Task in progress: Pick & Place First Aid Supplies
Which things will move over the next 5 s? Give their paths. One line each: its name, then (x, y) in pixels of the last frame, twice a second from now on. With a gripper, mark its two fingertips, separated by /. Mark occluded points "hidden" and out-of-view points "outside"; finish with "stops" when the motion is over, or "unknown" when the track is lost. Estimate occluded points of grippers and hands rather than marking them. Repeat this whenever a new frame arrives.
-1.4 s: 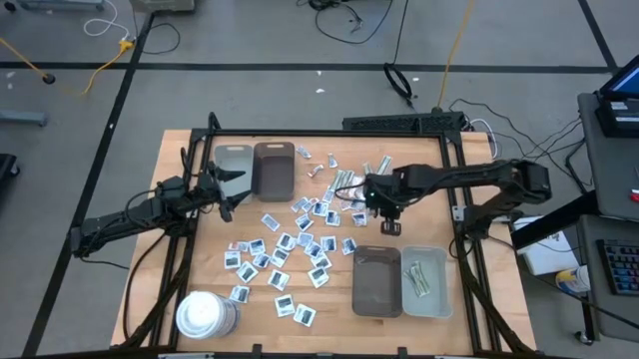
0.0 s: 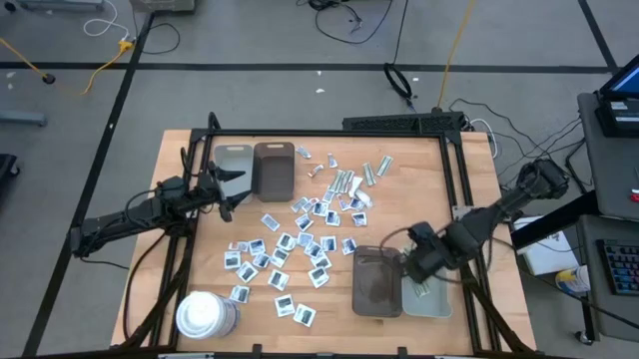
robot's right gripper: (415, 262)/(415, 262) (426, 279)/(426, 279) (419, 283)/(419, 283) (414, 283)/(419, 281) (415, 286)/(423, 280) (404, 269)/(406, 259) (393, 242)/(390, 231) (390, 205)/(386, 195) (384, 175)/(383, 165) (386, 159)/(392, 152) (383, 147)/(392, 146)

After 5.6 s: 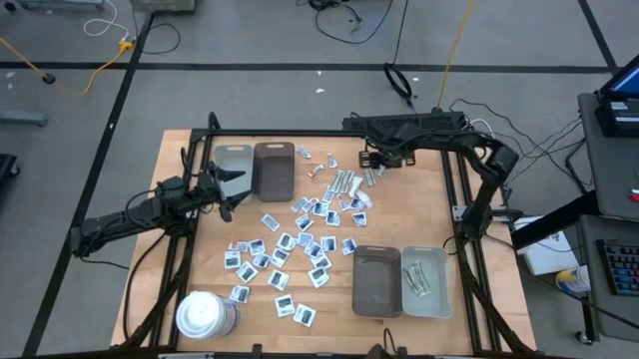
green stick packet: (383, 166) hidden hidden hidden hidden hidden hidden (410, 271) stops
robot's right gripper: (377, 162)/(385, 161) (379, 169)/(386, 169) (389, 169)/(389, 169) (399, 175)/(399, 175) (397, 197)/(397, 197) (403, 241)/(403, 241) (420, 271)/(420, 271) (417, 282)/(417, 282) (415, 282)/(418, 282) (420, 274)/(433, 271) (409, 261)/(422, 256)

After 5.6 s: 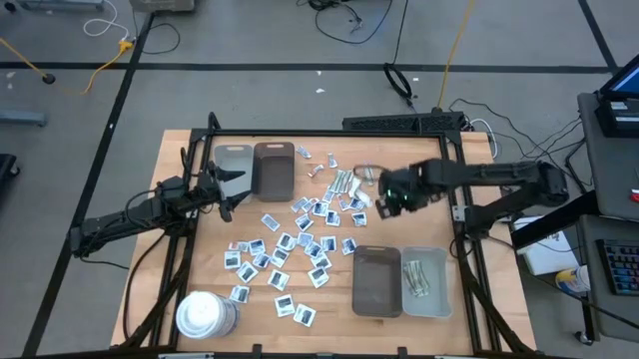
robot's right gripper: (393, 208)/(405, 204) (399, 180)/(411, 177) (378, 164)/(390, 161) (364, 155)/(375, 152) (362, 169)/(373, 165) (363, 172)/(370, 170) (368, 172)/(368, 172) (367, 164)/(367, 164) (379, 163)/(379, 163) (378, 190)/(378, 190) (394, 239)/(394, 239)

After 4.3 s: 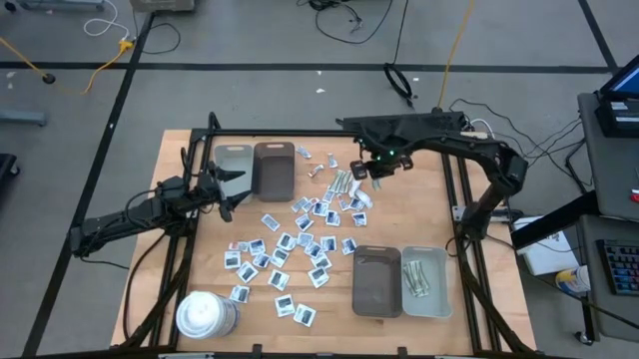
green stick packet: (374, 179) hidden hidden hidden hidden hidden hidden hidden (417, 274) stops
robot's right gripper: (375, 175)/(375, 175) (388, 220)/(388, 220) (404, 262)/(404, 261) (422, 275)/(422, 275) (421, 278)/(422, 278) (419, 279)/(425, 277) (417, 278)/(430, 273) (415, 268)/(427, 261) (400, 240)/(411, 234) (395, 206)/(407, 200) (388, 193)/(398, 186)

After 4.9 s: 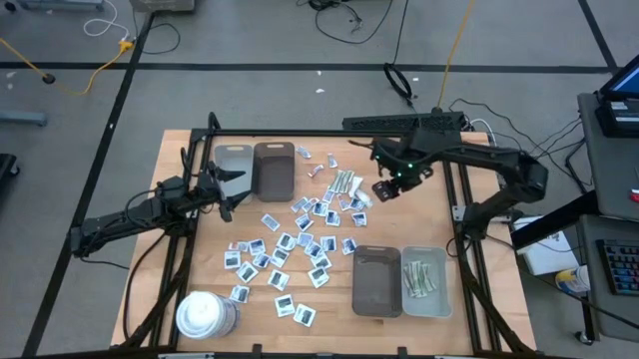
white ointment sachet: (354, 186) (354, 186) (354, 186) hidden hidden hidden hidden hidden hidden (347, 211) (346, 213)
robot's right gripper: (392, 194)/(403, 188) (369, 185)/(376, 177) (362, 176)/(370, 168) (363, 189)/(370, 181) (357, 196)/(364, 188) (357, 196)/(362, 190) (359, 190)/(359, 190) (359, 189)/(359, 189) (365, 193)/(365, 193) (368, 192)/(368, 192) (385, 221)/(385, 221)

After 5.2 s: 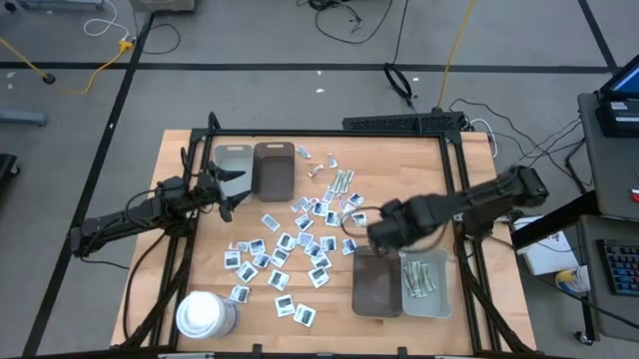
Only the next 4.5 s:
robot's right gripper: (398, 237)/(398, 237) (419, 266)/(419, 266) (423, 277)/(423, 277) (417, 278)/(426, 276) (416, 276)/(429, 267) (410, 268)/(408, 253) (397, 241)/(389, 229) (384, 216)/(375, 205) (361, 210)/(353, 199) (347, 212)/(339, 202)

